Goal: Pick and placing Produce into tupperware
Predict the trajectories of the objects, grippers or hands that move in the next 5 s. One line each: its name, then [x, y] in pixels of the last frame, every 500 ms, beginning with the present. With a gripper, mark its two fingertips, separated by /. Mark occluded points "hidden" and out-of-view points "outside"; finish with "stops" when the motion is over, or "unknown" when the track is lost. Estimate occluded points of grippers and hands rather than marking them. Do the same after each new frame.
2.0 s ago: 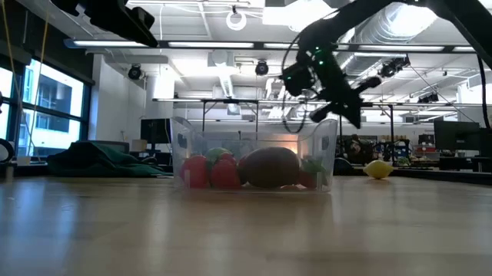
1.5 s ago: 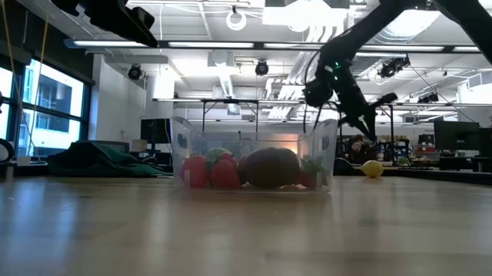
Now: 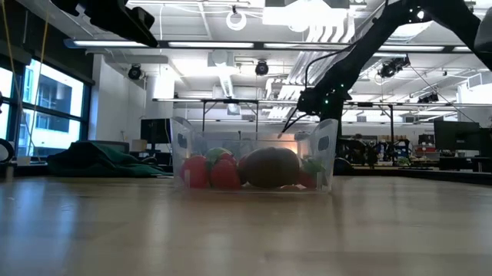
robot's right gripper: [322, 169]/[322, 169] [310, 162]/[310, 162] [308, 166]/[308, 166] [295, 171]/[295, 171] [296, 171]/[296, 171] [325, 174]/[325, 174] [325, 174]/[325, 174] [325, 174]/[325, 174] [311, 144]/[311, 144] [321, 105]/[325, 105] [309, 98]/[319, 98]

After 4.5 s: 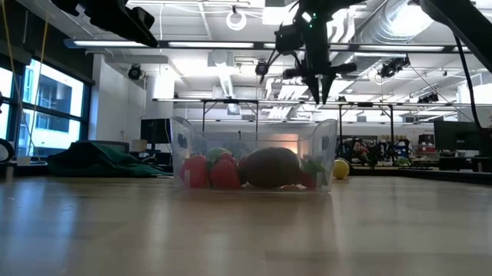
yellow lemon: [340, 169] [334, 169] [334, 169] [335, 169] [335, 169] [332, 169] [331, 169] [332, 169] [332, 169] [330, 169] [323, 158]
robot's right gripper: [321, 105]/[325, 105] [309, 98]/[319, 98] [316, 110]/[330, 108] [317, 153]/[332, 151] [331, 154]/[346, 151] [323, 155]/[341, 153] [321, 169]/[342, 168] [322, 177]/[342, 178] [323, 177]/[343, 177] [323, 177]/[340, 177] [317, 173]/[333, 174]

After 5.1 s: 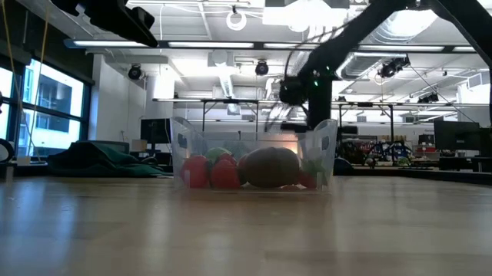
yellow lemon: [321, 156] [306, 85] [290, 15] [291, 90] [294, 136] [293, 148] [293, 161] [293, 166] stops
robot's right gripper: [310, 165]/[325, 167] [273, 80]/[288, 84] [279, 26]/[294, 33] [276, 96]/[289, 102] [274, 143]/[287, 149] [278, 153]/[291, 158] [275, 153]/[291, 158] [260, 106]/[274, 114] outside outside outside

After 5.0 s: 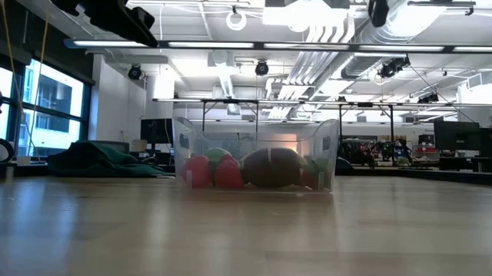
robot's left gripper: [156, 45]/[149, 42] [156, 45]/[149, 42] [156, 45]/[149, 42] [156, 45]/[149, 42] [156, 45]/[149, 42] [156, 45]/[149, 42] [156, 45]/[149, 42] [157, 44]/[150, 41] [150, 36]/[143, 27] outside outside
robot's right gripper: outside outside outside outside outside [380, 45]/[380, 45] [376, 80]/[376, 80] stops

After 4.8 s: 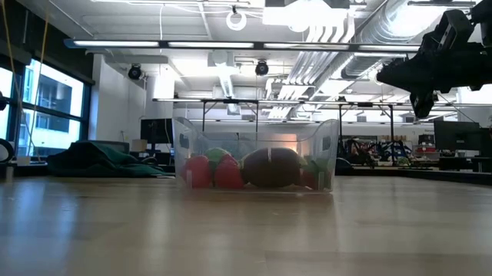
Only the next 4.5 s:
robot's left gripper: outside outside outside [125, 51]/[118, 48] [120, 86]/[113, 86] stops

